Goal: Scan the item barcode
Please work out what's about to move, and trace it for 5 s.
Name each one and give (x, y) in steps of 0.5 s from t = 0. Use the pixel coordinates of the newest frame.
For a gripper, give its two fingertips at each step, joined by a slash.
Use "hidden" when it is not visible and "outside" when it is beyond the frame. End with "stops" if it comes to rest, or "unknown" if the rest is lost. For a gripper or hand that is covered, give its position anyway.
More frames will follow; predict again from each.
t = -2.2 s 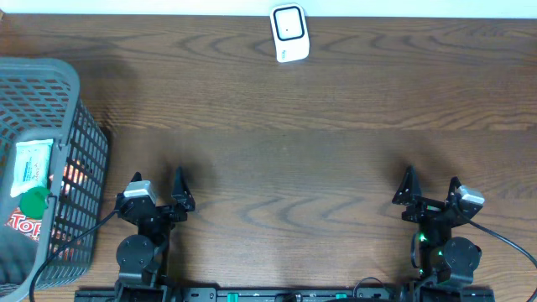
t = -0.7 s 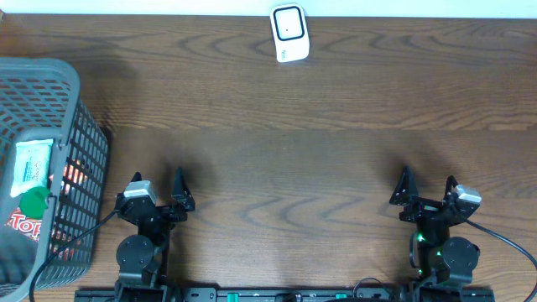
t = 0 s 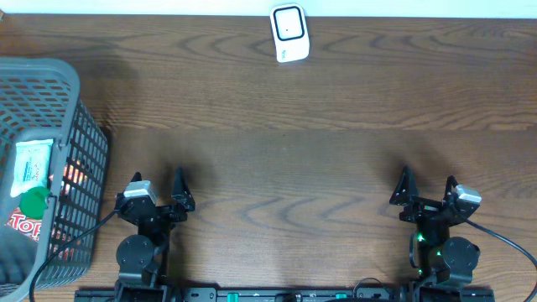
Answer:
robot's left gripper: (139, 174)/(178, 169) (139, 174)/(178, 169) (139, 174)/(178, 169) (139, 174)/(178, 169) (146, 173)/(184, 171) (151, 166)/(190, 165) (171, 159)/(207, 157) (174, 166)/(210, 165) (165, 150)/(203, 148) (101, 131)/(148, 114) outside

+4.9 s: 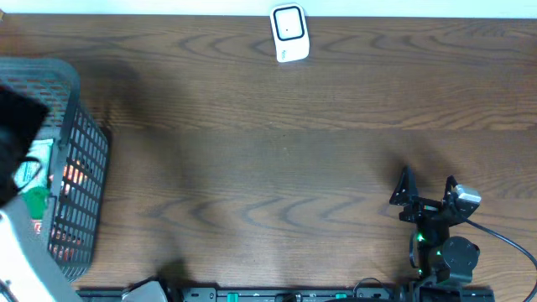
green-lidded jar: (37, 201) (37, 201) (37, 201) (37, 201) hidden hidden (34, 150) (123, 118) (223, 141) (248, 160) (258, 158)
robot's left gripper: outside/(10, 113) outside (10, 217)/(15, 175) (29, 219)/(37, 182) (48, 228)/(55, 193) (50, 224)/(56, 197) (13, 165)/(16, 132) (126, 118)/(143, 99) (217, 154)/(240, 135) (246, 175)/(258, 152) (262, 173)/(273, 140)

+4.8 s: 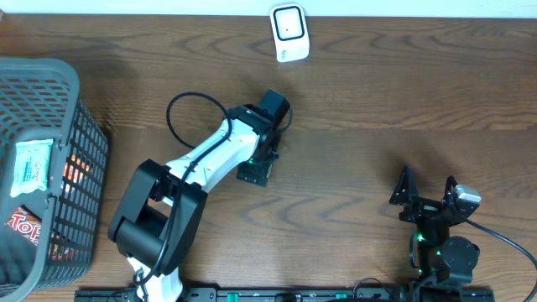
small orange tissue pack: (74, 170) (74, 170) (74, 170) (74, 170) (74, 171) (74, 172) (75, 176) (76, 177) (50, 160) (69, 113) (136, 65)
robot's left gripper: (260, 178)/(270, 146) (235, 125)/(257, 90) outside (2, 199)/(21, 155) (30, 168)/(60, 135) (40, 178)/(70, 148) (58, 189)/(86, 160) (63, 188)/(87, 162) (54, 186)/(75, 163) (0, 128)/(17, 94) (224, 87)/(253, 74)

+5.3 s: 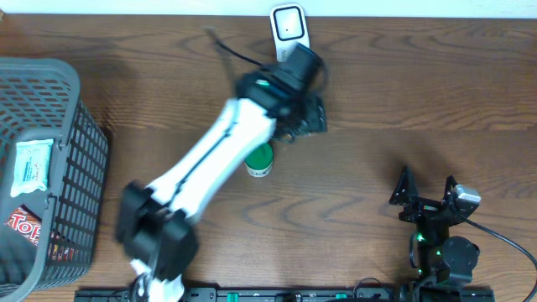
robot's left gripper: (293, 123)/(323, 119) (300, 159)/(333, 159) (182, 44)/(236, 35) outside (23, 191)/(30, 149) (40, 191)/(46, 152) (47, 182)/(49, 170) (27, 167)/(27, 165) (4, 160)/(4, 158) outside/(7, 140) (10, 187)/(40, 161)

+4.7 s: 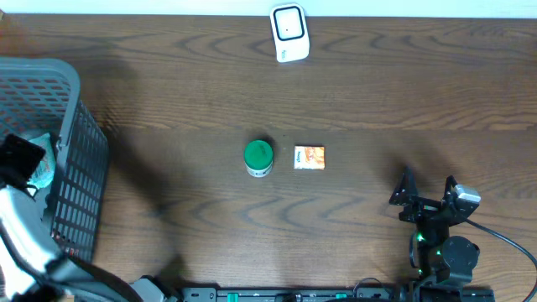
pale teal wipes packet: (37, 164) (37, 164) (37, 164) (38, 161) hidden (213, 109) (290, 141) (349, 181) (355, 194) stops
robot's left gripper: outside/(23, 148) (11, 187)/(43, 162) (17, 185)/(50, 162) (27, 175)/(44, 163) outside (134, 115)/(145, 107) (301, 147)/(316, 150) (334, 178)/(365, 195) (346, 172)/(348, 173) (362, 200)/(363, 201) (356, 221)/(357, 221)

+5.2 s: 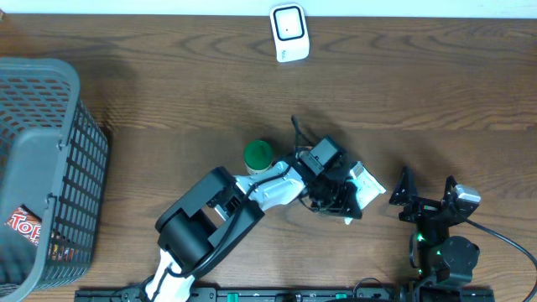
red Top snack bar: (41, 234) (41, 234) (41, 234) (41, 234) (41, 234) hidden hidden (37, 218) (18, 181) (102, 179) (186, 178)
robot's left gripper: (365, 216)/(366, 216) (323, 123)/(338, 125) (48, 175)/(69, 131) outside (1, 241)/(24, 202) (27, 242)/(48, 207) (33, 247)/(46, 211) (53, 224)/(56, 215) outside (149, 108)/(156, 103) (209, 150)/(216, 147)

